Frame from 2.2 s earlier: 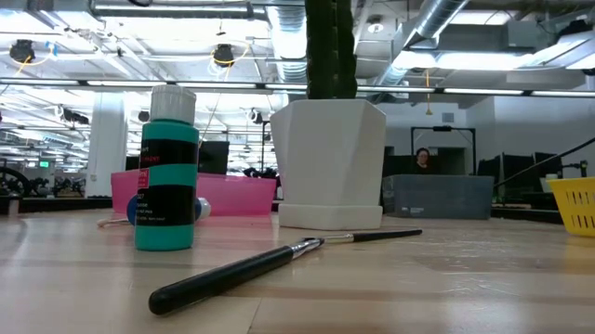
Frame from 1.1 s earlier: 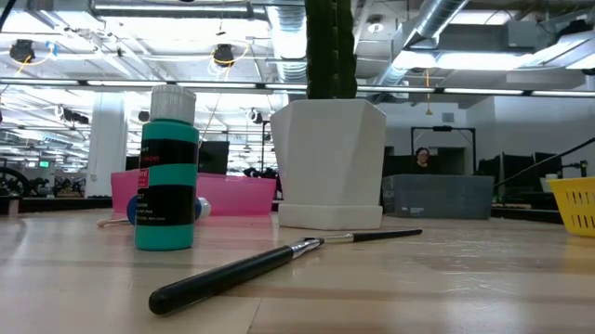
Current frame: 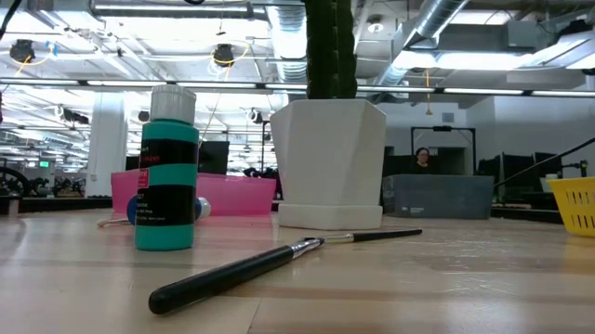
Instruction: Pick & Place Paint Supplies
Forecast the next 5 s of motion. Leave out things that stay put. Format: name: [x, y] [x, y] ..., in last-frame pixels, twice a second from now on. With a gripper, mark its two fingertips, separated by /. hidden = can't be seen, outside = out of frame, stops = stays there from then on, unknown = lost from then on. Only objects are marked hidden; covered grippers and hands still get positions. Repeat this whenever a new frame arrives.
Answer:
blue paint bottle: hidden hidden hidden hidden hidden hidden [572, 12] [584, 81] [591, 118] [593, 139] [593, 150]
robot's right gripper: outside outside outside outside outside outside outside [580, 39]/[578, 49] outside outside outside

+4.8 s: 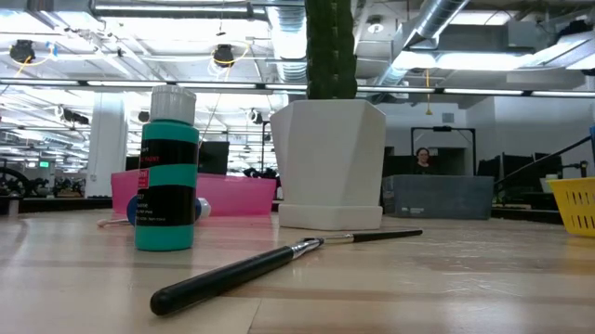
robot's right gripper: outside outside outside outside outside outside outside outside [523, 20]/[522, 32] outside outside/[484, 5]

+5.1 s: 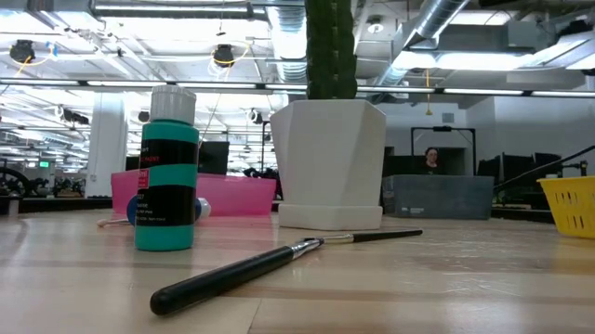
thin black paintbrush: [145, 220] [145, 220] [145, 220] [145, 220] [145, 220] [145, 220] [145, 220] [145, 220] [151, 206] [158, 189] [169, 178]
blue paint bottle: [168, 210] [168, 210] [168, 210] [168, 210] [168, 210] [168, 210] [168, 210] [168, 210] [176, 210] [187, 210] [172, 210]
robot's left gripper: outside [168, 26]/[150, 13] [56, 115]/[41, 105] [63, 201]/[55, 208] [89, 220]/[92, 224] [103, 220]/[109, 222] [108, 227]/[111, 227] [106, 232]/[106, 232] [106, 190]/[106, 190] [115, 168]/[115, 168] [125, 159]/[125, 159]
robot's right gripper: outside/[484, 4] outside outside stops

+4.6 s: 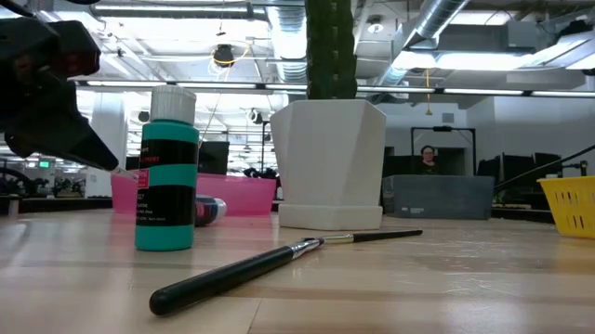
thin black paintbrush: [160, 186] [172, 176] [178, 140] [179, 87] [181, 34] hidden hidden hidden hidden hidden hidden
blue paint bottle: [189, 210] [168, 210] [161, 210] [162, 210] [163, 210] [171, 210] stops
robot's left gripper: [116, 167]/[116, 167] [129, 155]/[129, 155] [127, 143]/[127, 143] [107, 64]/[107, 64] [67, 18]/[67, 18] outside outside outside outside outside outside

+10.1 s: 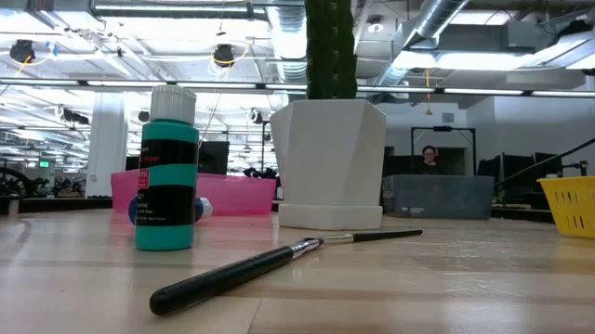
thin black paintbrush: hidden hidden hidden [456, 25] [459, 69] [452, 109] [443, 147] hidden hidden hidden hidden
robot's right gripper: outside outside outside outside [453, 73]/[454, 73] [429, 113]/[430, 112] [435, 144]/[435, 144] [434, 173]/[433, 173] [437, 186]/[436, 186] [434, 189]/[434, 187] [432, 183]/[432, 180]

